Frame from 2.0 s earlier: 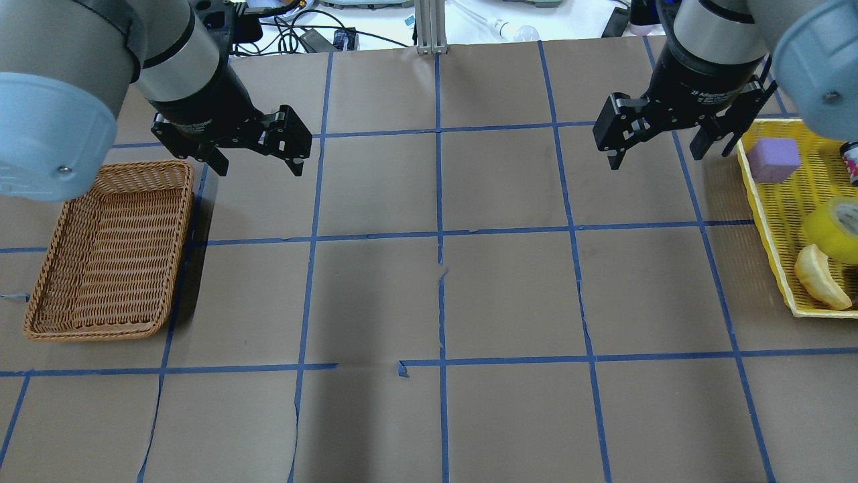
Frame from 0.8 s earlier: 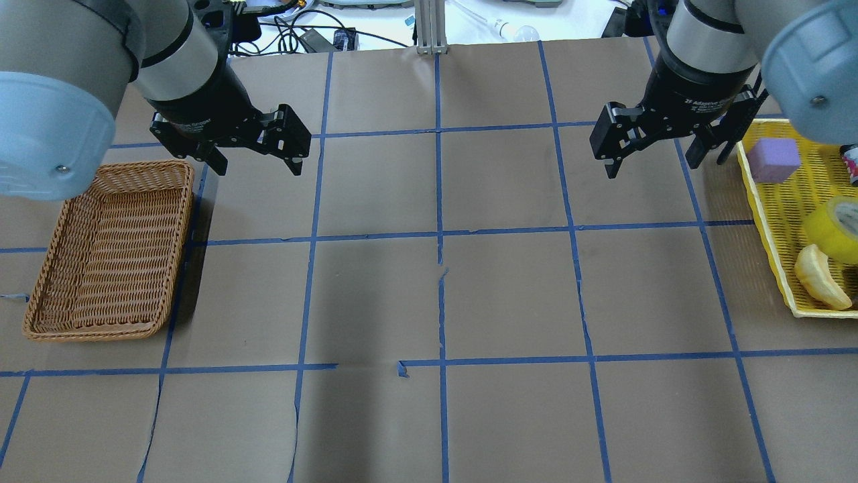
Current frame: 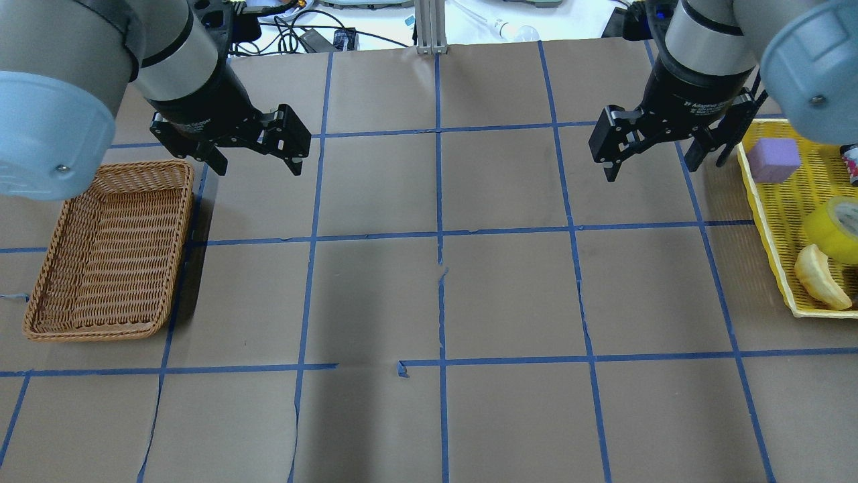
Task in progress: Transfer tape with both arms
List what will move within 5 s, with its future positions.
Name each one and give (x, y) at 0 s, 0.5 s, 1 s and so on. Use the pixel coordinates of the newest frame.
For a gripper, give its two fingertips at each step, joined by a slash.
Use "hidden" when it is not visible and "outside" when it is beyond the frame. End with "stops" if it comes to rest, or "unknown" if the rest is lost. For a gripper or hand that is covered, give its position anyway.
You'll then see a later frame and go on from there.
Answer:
yellow tape roll: (841, 231) (841, 231) (841, 231) (841, 231) (841, 231) (841, 231) (842, 231) (848, 230) (855, 202) (747, 174) (560, 201)
robot's right gripper: (611, 175)/(685, 166) (612, 176)/(686, 166) (618, 171)/(692, 161) (743, 148)/(811, 135) (839, 182)/outside (840, 215)/outside (825, 229)/outside (829, 234)/(845, 233) (849, 207)/outside (707, 162)/(721, 162) (498, 190)/(511, 190)

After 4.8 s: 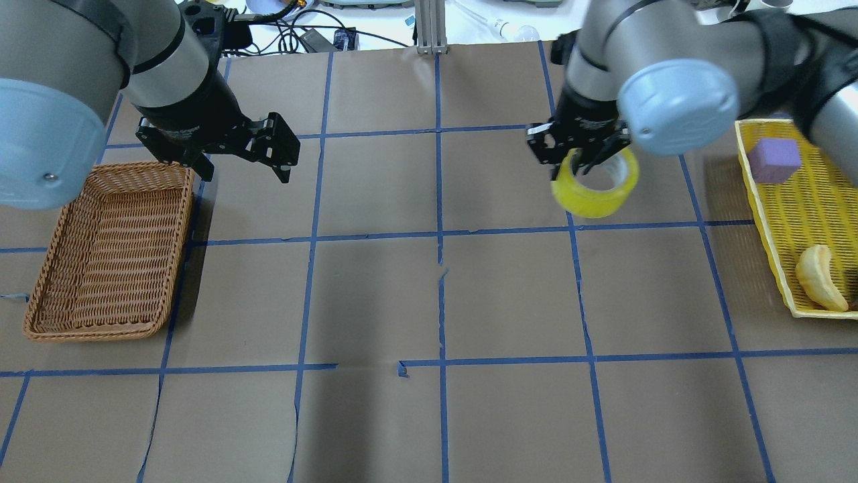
yellow tape roll: (595, 181) (502, 234) (450, 282) (439, 297) (437, 299) (437, 299) (437, 299) (441, 299) (418, 285) (321, 247) (168, 233)
robot's left gripper: (215, 175)/(284, 176) (214, 176)/(284, 177) (213, 178)/(282, 179) (213, 178)/(282, 180) (215, 184)/(284, 185) (282, 218)/(341, 209) (372, 265)/(422, 253) (398, 308)/(435, 301) (400, 297)/(411, 297) (292, 243)/(304, 245) (131, 224)/(142, 227)
robot's right gripper: (558, 175)/(572, 175) (447, 221)/(459, 222) (418, 275)/(430, 277) (405, 289)/(425, 292) (424, 239)/(471, 247) (519, 186)/(578, 186) (601, 164)/(670, 160) (614, 160)/(686, 154) (607, 163)/(679, 157) (600, 169)/(672, 161) (603, 169)/(675, 162)

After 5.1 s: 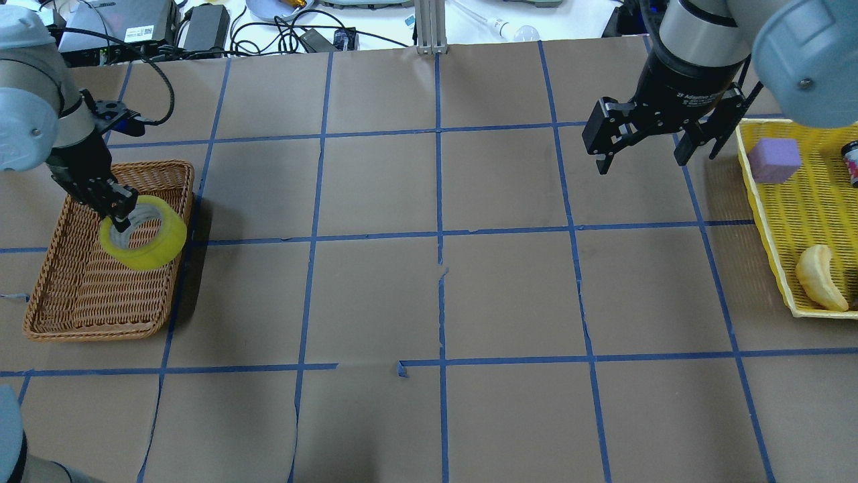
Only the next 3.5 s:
robot's left gripper: (114, 222)/(124, 226) (97, 204)/(113, 210) (128, 162)/(173, 180) (197, 125)/(258, 132) (236, 152)/(306, 157) (232, 170)/(303, 172) (222, 169)/(294, 170) (220, 169)/(292, 170)

